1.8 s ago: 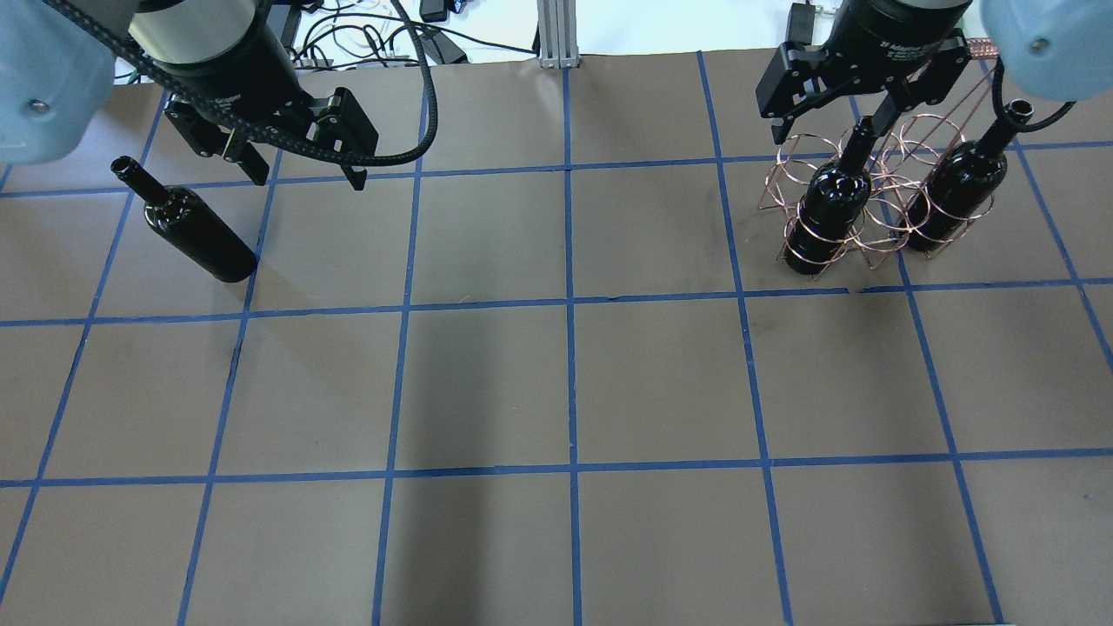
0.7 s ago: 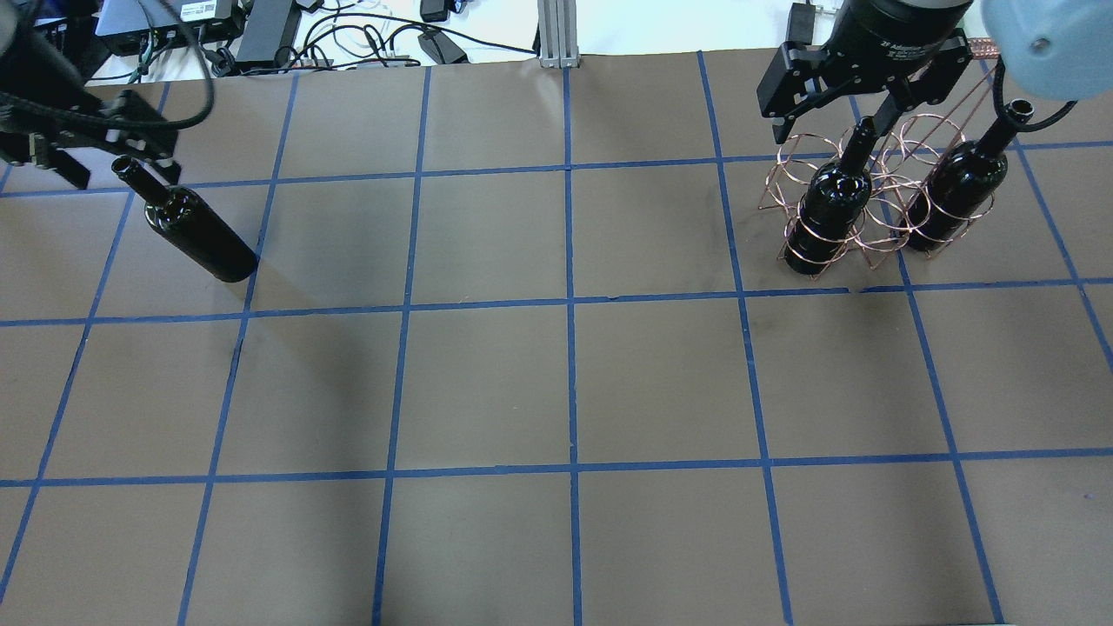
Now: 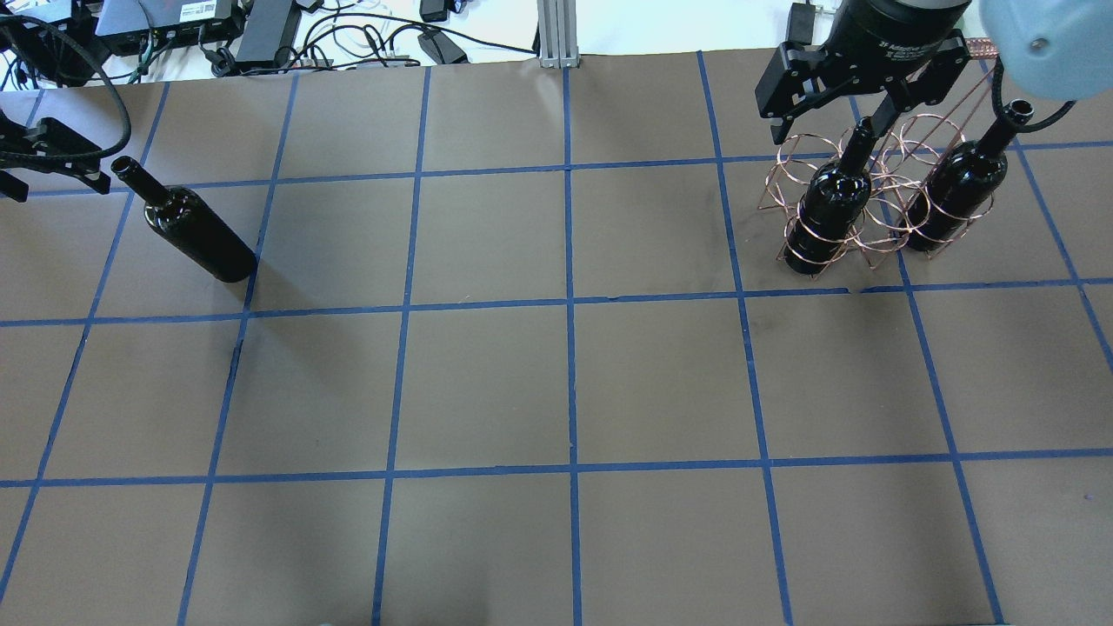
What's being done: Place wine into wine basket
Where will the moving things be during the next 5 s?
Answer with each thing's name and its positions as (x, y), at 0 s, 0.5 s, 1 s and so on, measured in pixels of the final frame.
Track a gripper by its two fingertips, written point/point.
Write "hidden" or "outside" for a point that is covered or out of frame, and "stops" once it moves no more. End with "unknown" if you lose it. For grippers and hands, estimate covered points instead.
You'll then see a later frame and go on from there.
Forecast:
dark wine bottle: (195, 228) (195, 228) (195, 228) (195, 228) (195, 228) (192, 229) (190, 230) (227, 224) (321, 242) (441, 309) (502, 350)
robot's left gripper: (26, 193)/(103, 186) (67, 200)/(137, 192) (81, 195)/(150, 188) (102, 180)/(171, 175) (109, 176)/(168, 172) (120, 184)/(158, 182) (126, 186)/(151, 185) (159, 174)/(185, 174) (272, 201)/(301, 199) (402, 270)/(431, 271) (471, 310)/(501, 313)

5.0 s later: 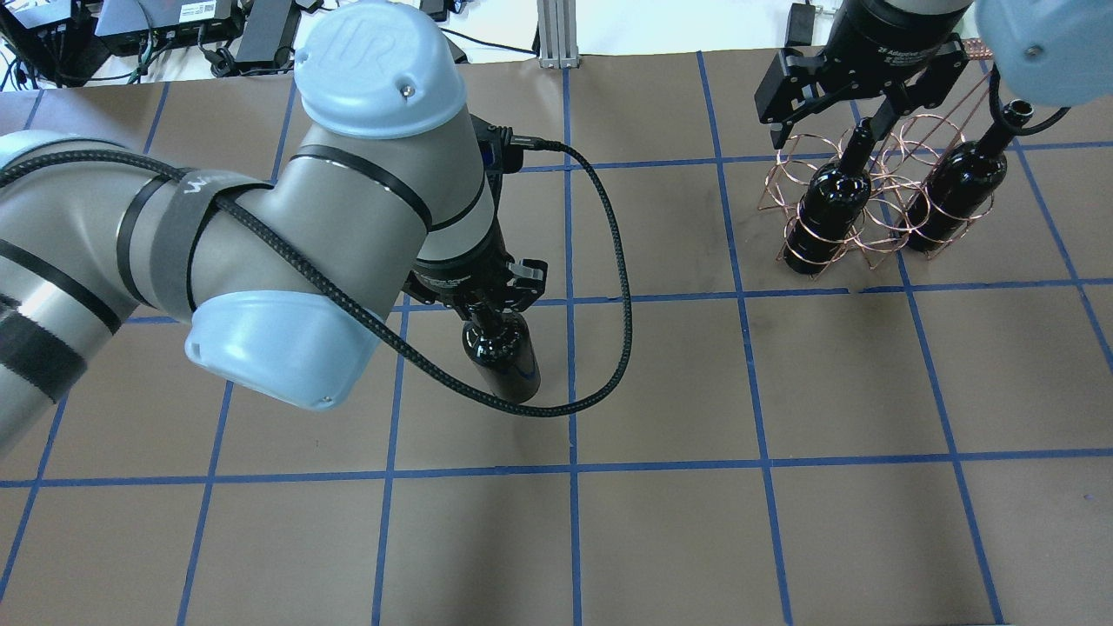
dark wine bottle: (501, 349) (516, 353) (526, 360) (532, 367) stops
robot's left gripper: (468, 311)/(498, 313) (490, 312)/(519, 314) (500, 320)/(528, 322) (508, 328)/(536, 331) (511, 331)/(539, 334) (512, 331)/(540, 334) (510, 331)/(540, 334) (490, 303)/(550, 308) (381, 217)/(469, 222) (217, 172)/(307, 175) (159, 191)/(248, 190)
robot's right gripper: (779, 141)/(872, 132) (780, 143)/(873, 134) (779, 139)/(873, 131) (781, 140)/(876, 131) (785, 151)/(881, 142) (785, 161)/(880, 152) (783, 167)/(877, 158) (783, 175)/(877, 167) (779, 175)/(873, 167) (729, 184)/(825, 178) (604, 241)/(698, 231)

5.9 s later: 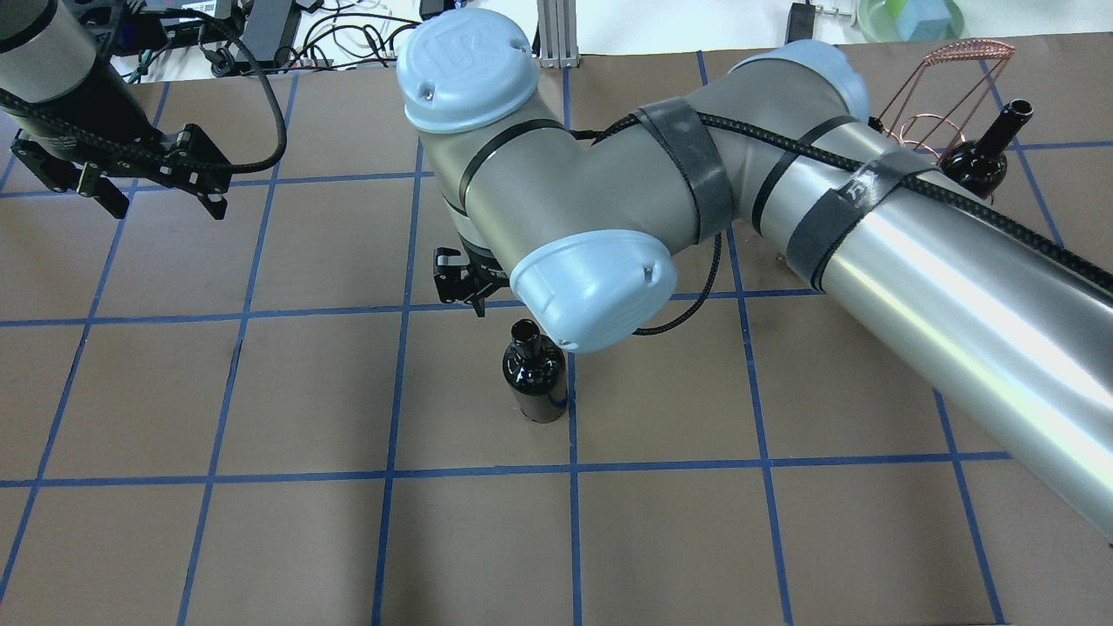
dark wine bottle: (536, 372) (536, 372) (536, 372) (536, 372) (536, 372) (536, 372) (533, 373) (530, 374) (526, 375) (548, 350) (580, 315)
robot's left gripper: (128, 211)/(220, 212) (135, 223)/(225, 223) (135, 226)/(226, 227) (135, 227)/(225, 227) stops
robot's right gripper: (489, 308)/(572, 302) (497, 323)/(577, 316) (503, 330)/(569, 326) (508, 334)/(566, 330) (526, 337)/(550, 335) (508, 336)/(567, 331) (512, 351)/(581, 345) (513, 352)/(573, 347) (508, 356)/(553, 354) (509, 359)/(537, 358) (557, 302)/(586, 299)

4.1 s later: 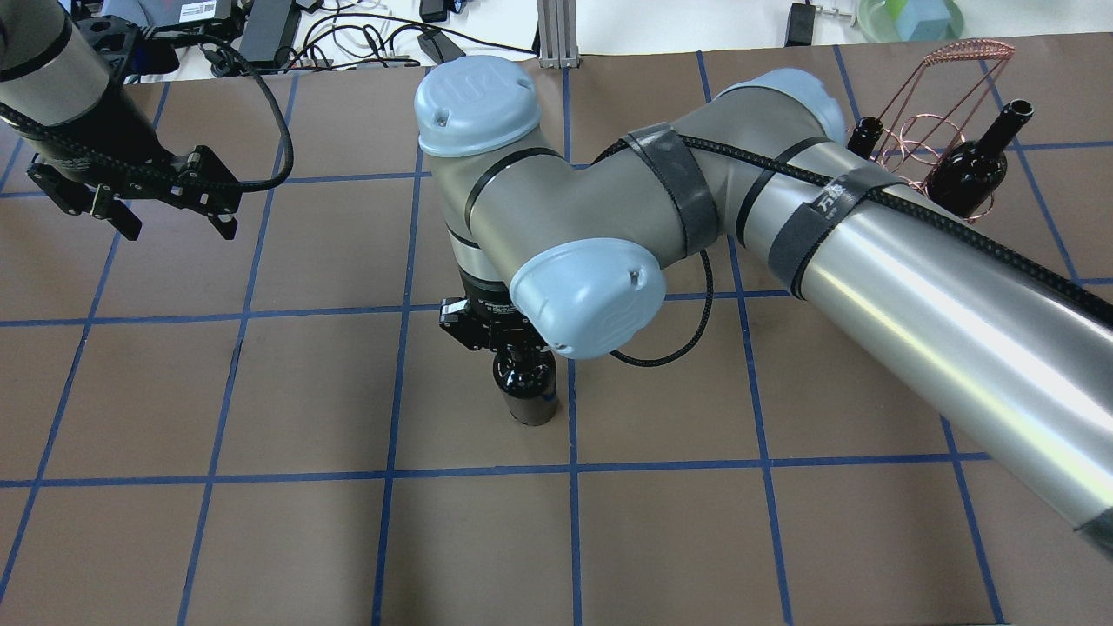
dark wine bottle: (525, 376) (557, 340) (598, 305) (762, 262) (921, 230) (1005, 199) (997, 171) (976, 158) (953, 153) (943, 155) (933, 157)
robot's left gripper: (141, 233)/(230, 232) (141, 233)/(230, 232) (141, 233)/(230, 232) (141, 233)/(230, 232) (141, 233)/(230, 232) (141, 233)/(230, 232) (141, 233)/(230, 232) (142, 234)/(231, 234) (142, 235)/(232, 234) (146, 234)/(235, 233) (178, 231)/(271, 227)
robot's right gripper: (509, 360)/(543, 358) (513, 352)/(541, 351) (588, 278)/(618, 274) (773, 215)/(805, 206) (961, 190)/(993, 176) (1064, 156)/(1093, 141) (1053, 117)/(1078, 102) (1027, 113)/(1050, 98) (999, 110)/(1021, 94) (982, 111)/(1003, 96) (973, 113)/(994, 98)

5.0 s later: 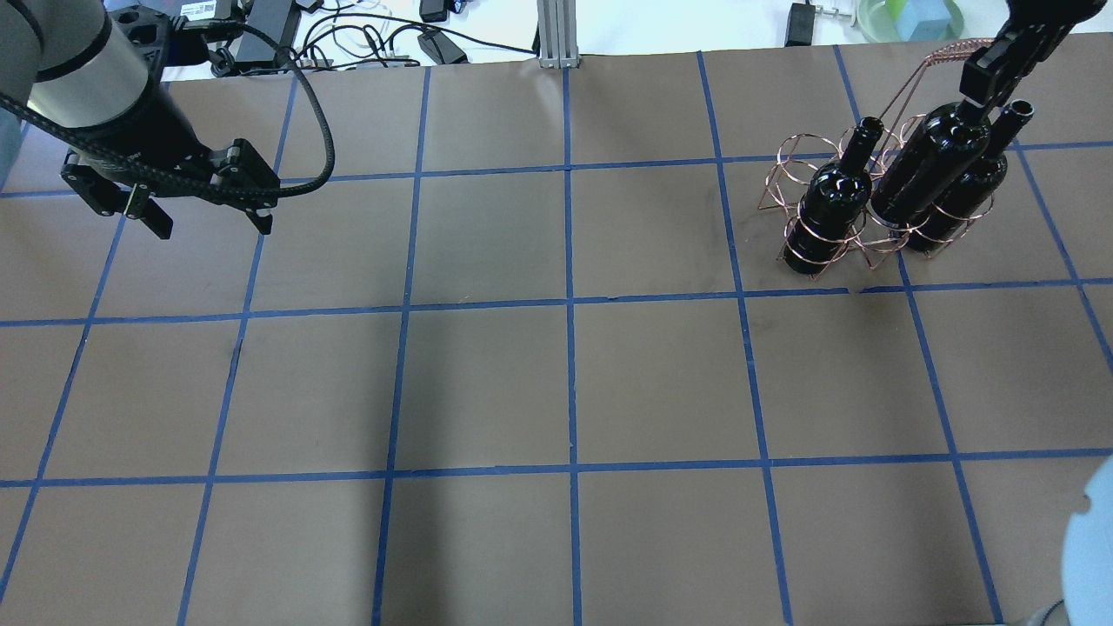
dark wine bottle: (934, 156) (925, 161) (917, 166) (911, 171) (907, 177) (901, 182) (897, 184) (894, 190) stops
robot's left gripper: (173, 231)/(266, 227) (229, 249)/(323, 252) (245, 257)/(339, 260) (244, 217)/(339, 219) (251, 205)/(344, 205) (262, 207)/(353, 206) (244, 191)/(340, 193) (238, 188)/(335, 191) (237, 200)/(332, 204) (238, 204)/(334, 208) (251, 212)/(345, 216)
robot's right gripper: (975, 112)/(995, 98) (952, 122)/(971, 107) (946, 126)/(964, 111) (940, 129)/(957, 114) (937, 132)/(955, 118) (930, 138)/(947, 125) (927, 143)/(944, 129) (925, 148)/(951, 127) (940, 131)/(997, 87) (952, 106)/(1040, 74) (900, 111)/(1007, 108)

